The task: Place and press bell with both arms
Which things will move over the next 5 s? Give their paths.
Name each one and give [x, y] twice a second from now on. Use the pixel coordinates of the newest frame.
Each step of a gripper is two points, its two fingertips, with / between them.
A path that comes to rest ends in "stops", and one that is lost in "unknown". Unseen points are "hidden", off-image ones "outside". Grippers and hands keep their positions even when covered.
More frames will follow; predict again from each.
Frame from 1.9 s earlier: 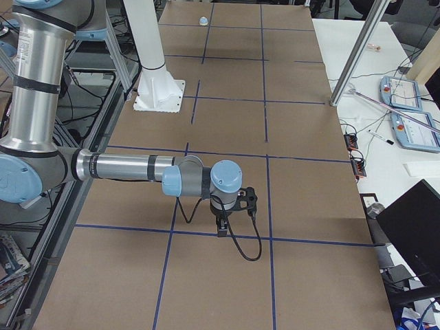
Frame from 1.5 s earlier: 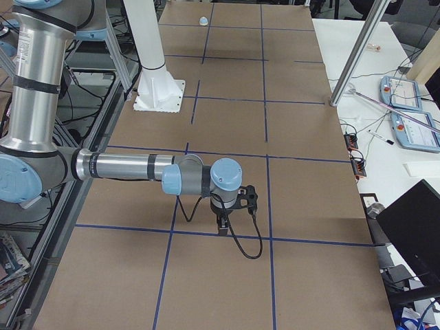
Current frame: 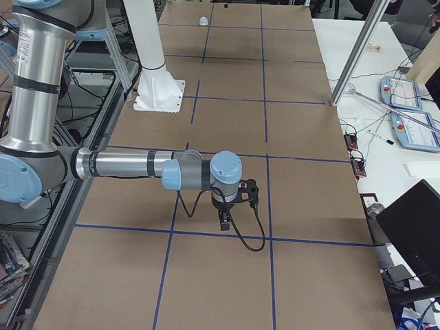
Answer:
small blue and white bell: [203, 21] [203, 21] [203, 21] [203, 21] [203, 21] [203, 21] [205, 21] [212, 19] [220, 23] [230, 32] [238, 47]
robot's left gripper: [229, 4]/[225, 8] [217, 10]/[213, 16] [212, 16]/[207, 22] [207, 19]/[202, 25] [205, 18]/[200, 24] [204, 18]/[199, 23] [203, 20]/[200, 24] [210, 21]/[206, 24] [221, 19]/[218, 23] [233, 26]/[231, 30] [234, 45]/[232, 50]

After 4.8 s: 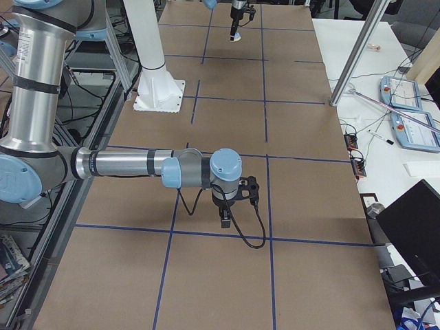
small blue and white bell: [235, 37] [242, 60] [248, 79] [252, 88] [256, 96] [256, 98] [256, 98] [256, 98] [256, 98] hidden hidden
robot's left gripper: [233, 36]/[231, 40] [238, 58]/[238, 64] [245, 81]/[246, 88] [250, 92]/[252, 99] [251, 94]/[253, 101] [249, 94]/[251, 103] [251, 91]/[253, 101] [256, 79]/[258, 89] [254, 49]/[252, 57] [253, 14]/[249, 21] outside/[243, 5]
robot's right gripper: [222, 200]/[224, 223] [222, 200]/[224, 223] [223, 200]/[225, 223] [223, 200]/[225, 223] [224, 200]/[226, 223] [224, 200]/[226, 223] [224, 199]/[226, 222] [226, 193]/[229, 217] [236, 180]/[241, 202] [253, 147]/[255, 166] [255, 112]/[257, 129]

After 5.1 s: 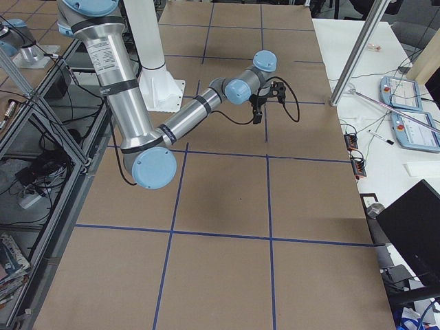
robot's right gripper: [254, 108]/[255, 124] [250, 90]/[250, 104] [255, 84]/[255, 95] [256, 86]/[256, 91] [256, 93]/[256, 93] [255, 95]/[255, 95] [256, 92]/[256, 92] [262, 84]/[262, 85] [273, 87]/[272, 97] [279, 108]/[281, 121] [269, 151]/[277, 167]

